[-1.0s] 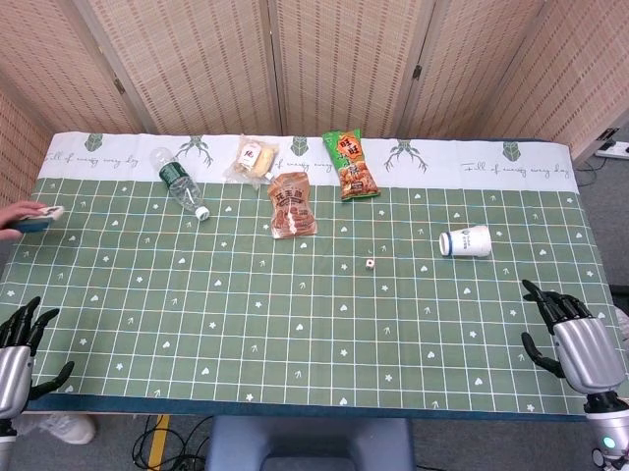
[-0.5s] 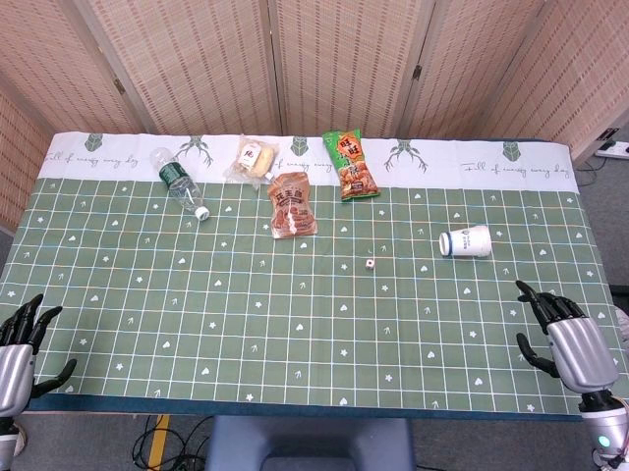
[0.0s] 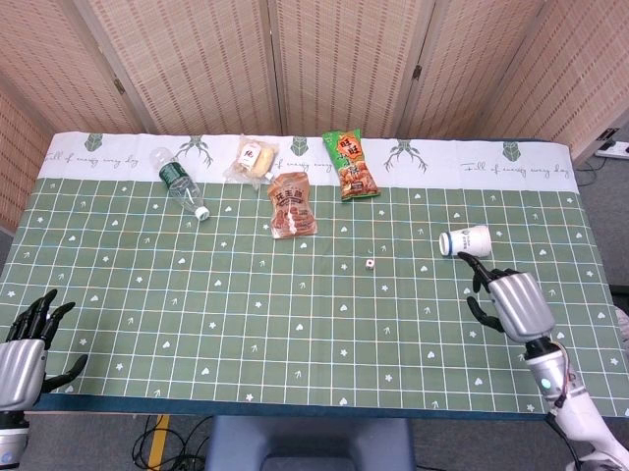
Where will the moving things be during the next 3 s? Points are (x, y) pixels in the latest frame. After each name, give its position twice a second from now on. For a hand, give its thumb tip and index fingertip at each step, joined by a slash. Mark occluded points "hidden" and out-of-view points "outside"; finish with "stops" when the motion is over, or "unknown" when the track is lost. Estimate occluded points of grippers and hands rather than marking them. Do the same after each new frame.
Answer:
left robot hand: (85, 355)/(74, 303) (80, 360)/(68, 308) (71, 363)/(57, 311) (66, 365)/(51, 313) (65, 366)/(49, 314) (65, 367)/(49, 316) (69, 365)/(55, 313)
right robot hand: (469, 298)/(459, 254) (400, 271)/(391, 251) (378, 268)/(372, 254) (372, 271)/(368, 260) (370, 272)/(367, 262) (371, 269)/(368, 257) (384, 257)/(374, 233)

